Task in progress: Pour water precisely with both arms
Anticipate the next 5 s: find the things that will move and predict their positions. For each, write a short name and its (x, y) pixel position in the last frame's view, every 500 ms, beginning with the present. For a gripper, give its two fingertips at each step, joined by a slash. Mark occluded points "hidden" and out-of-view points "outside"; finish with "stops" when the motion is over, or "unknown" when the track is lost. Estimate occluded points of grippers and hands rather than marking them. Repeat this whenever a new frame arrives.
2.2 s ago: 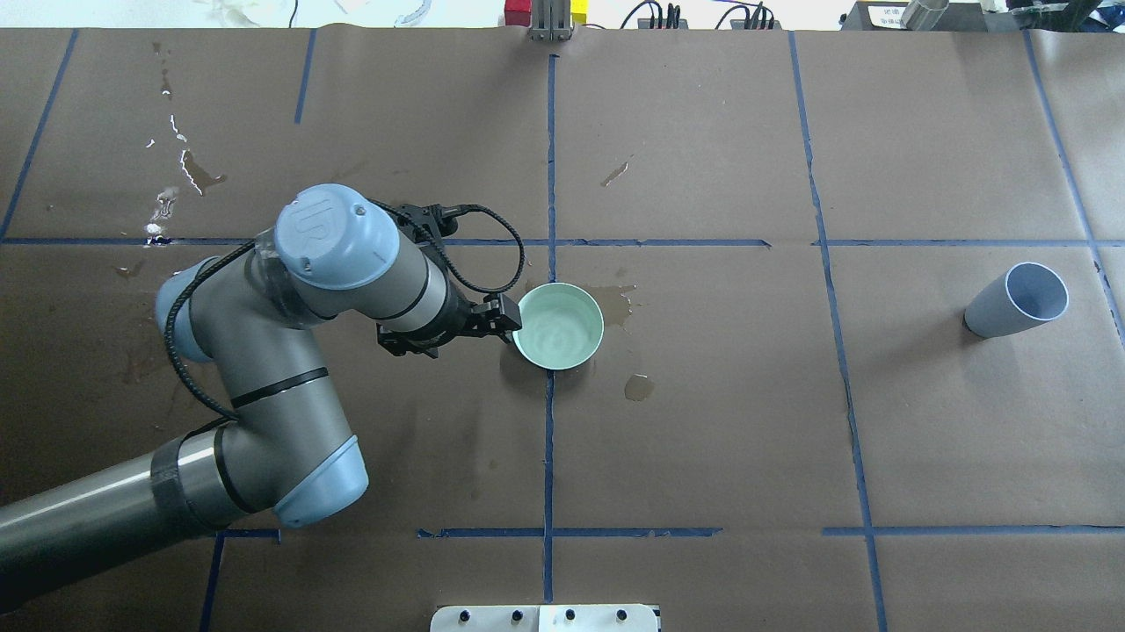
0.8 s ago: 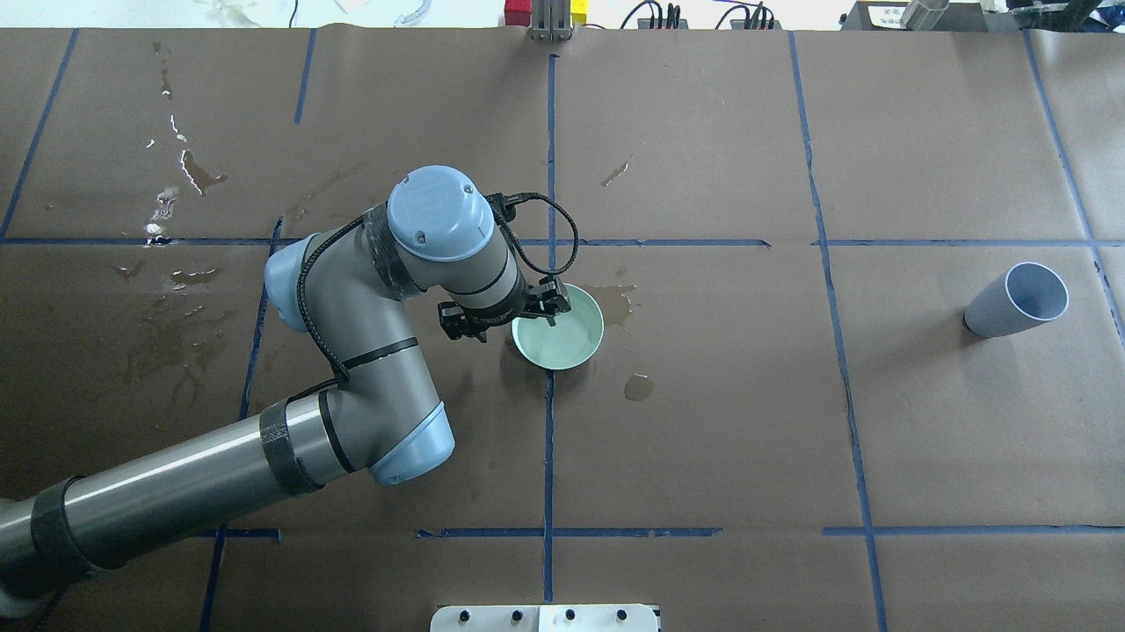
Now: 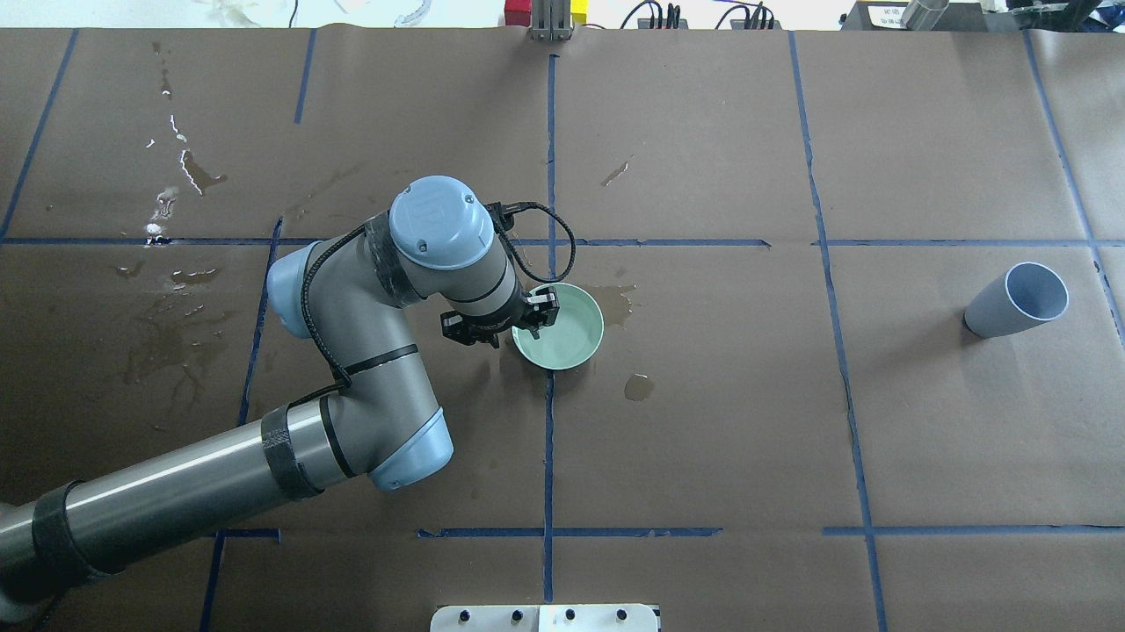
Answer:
pale green bowl: (557, 325) (557, 325) (557, 317) (557, 310) (513, 293) (425, 288) (318, 297) (202, 309) (147, 324) (106, 338) (91, 349)
robot's left gripper: (496, 342)/(535, 333) (503, 344)/(532, 337) (511, 342)/(527, 339) (521, 331)/(523, 330) (476, 308)/(478, 307) (391, 295)/(393, 295) (284, 303)/(286, 303) (175, 310)/(177, 310) (96, 321)/(97, 321) (74, 336)/(75, 336) (59, 346)/(61, 347)

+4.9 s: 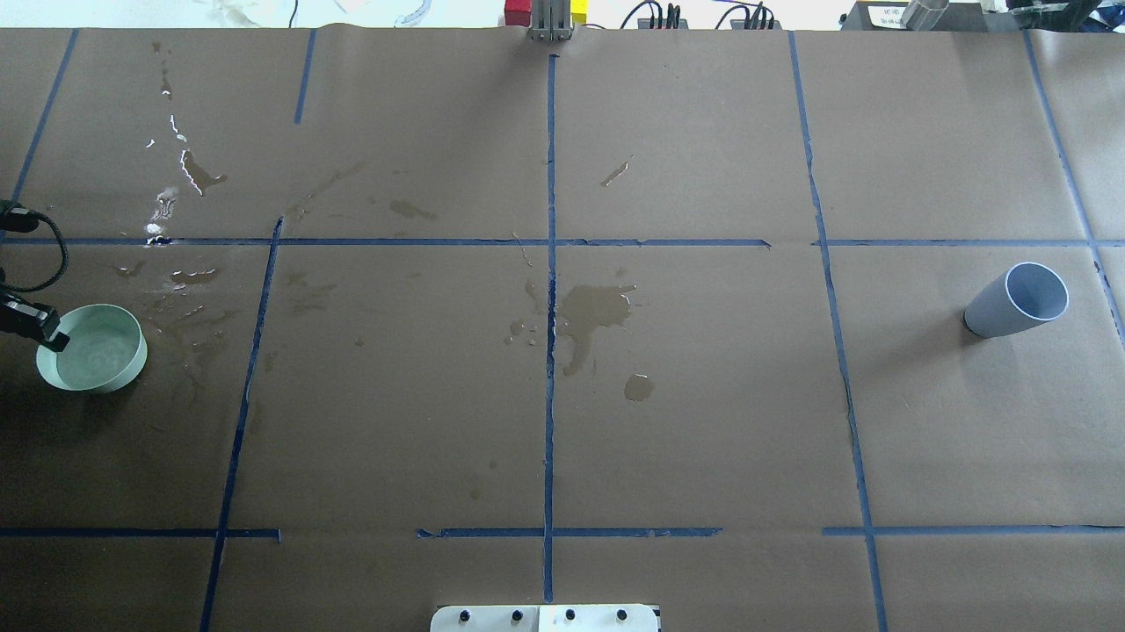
robot's left gripper: (61, 345)/(63, 346) (53, 350)/(57, 351) (28, 335)/(49, 339) outside outside outside outside outside outside outside outside

